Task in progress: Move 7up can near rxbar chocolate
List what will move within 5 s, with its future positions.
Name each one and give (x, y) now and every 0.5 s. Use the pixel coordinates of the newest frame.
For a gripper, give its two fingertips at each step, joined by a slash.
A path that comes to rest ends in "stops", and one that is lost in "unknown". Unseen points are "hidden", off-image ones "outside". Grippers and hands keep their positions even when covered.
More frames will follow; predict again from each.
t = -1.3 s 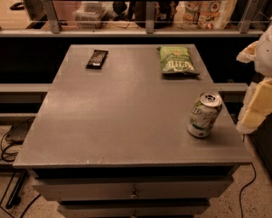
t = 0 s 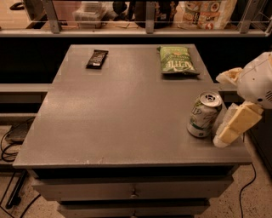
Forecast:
green and silver 7up can: (204, 115) (201, 116) (194, 104) (184, 86) (175, 67) (166, 64) (152, 57) (135, 48) (129, 45) (127, 46) (123, 48)
robot gripper: (219, 143)/(218, 79) (202, 129)/(201, 95) (189, 113)/(189, 87) (179, 94)/(180, 68) (170, 76)/(170, 49) (160, 72)/(162, 47) (145, 64)/(149, 41) (129, 53)/(133, 34) (123, 50)/(128, 32) (121, 50)/(127, 34) (117, 51)/(124, 36)

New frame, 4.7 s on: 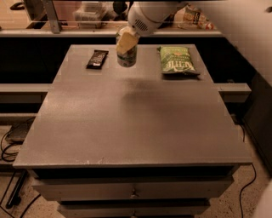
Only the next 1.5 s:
green and silver 7up can: (126, 47) (122, 48) (118, 50) (115, 51)
robot gripper: (120, 51)/(126, 34) (116, 51)/(123, 36) (111, 52)/(120, 39) (108, 53)/(117, 40)

